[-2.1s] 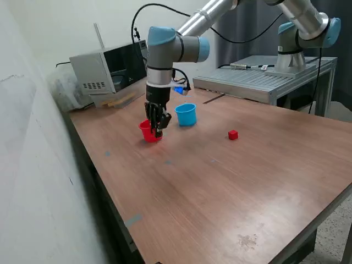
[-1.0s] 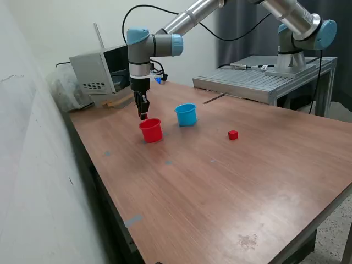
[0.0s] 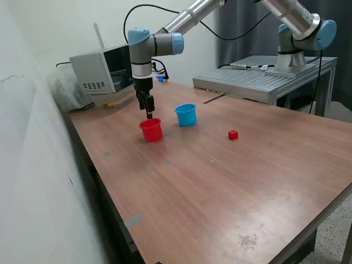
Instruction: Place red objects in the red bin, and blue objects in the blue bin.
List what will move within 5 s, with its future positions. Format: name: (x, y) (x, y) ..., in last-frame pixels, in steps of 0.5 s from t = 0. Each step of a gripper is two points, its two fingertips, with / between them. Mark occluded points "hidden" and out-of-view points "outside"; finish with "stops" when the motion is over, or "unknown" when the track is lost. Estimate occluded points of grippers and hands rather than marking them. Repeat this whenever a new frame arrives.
gripper: (143, 109)/(150, 118) (157, 93)/(167, 100) (184, 87)/(195, 93) (199, 91)/(211, 96) (214, 100)/(227, 105) (221, 106)/(236, 111) (236, 109)/(254, 113) (242, 112)/(261, 117) (231, 116)/(246, 123) (227, 119)/(240, 128) (228, 122)/(241, 130)

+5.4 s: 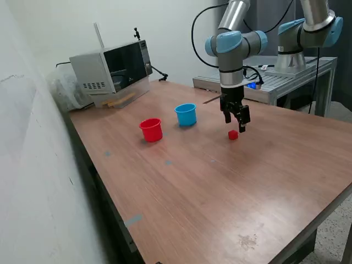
red cube: (233, 135) (233, 135) (233, 135) (233, 135) (231, 123) (223, 102) (198, 92) (170, 94) (154, 102) (150, 107) (150, 108)
gripper: (229, 123)/(242, 131) (228, 126)/(241, 134) (227, 128)/(240, 136) (233, 135)/(233, 135) (232, 125)/(232, 125) (224, 101)/(224, 101) (199, 88)/(199, 88) (167, 95)/(167, 95) (152, 101)/(152, 101) (149, 107)/(149, 107) (149, 108)/(149, 108)

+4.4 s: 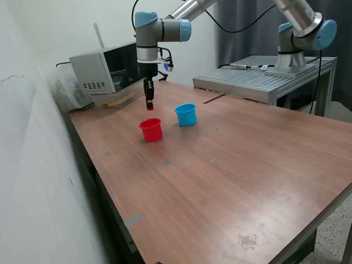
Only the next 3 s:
gripper: (150, 106)/(150, 106) (149, 108)/(149, 108) (150, 110)/(150, 110) (151, 101)/(154, 108) (167, 53)/(175, 56) (203, 11)/(215, 10) outside

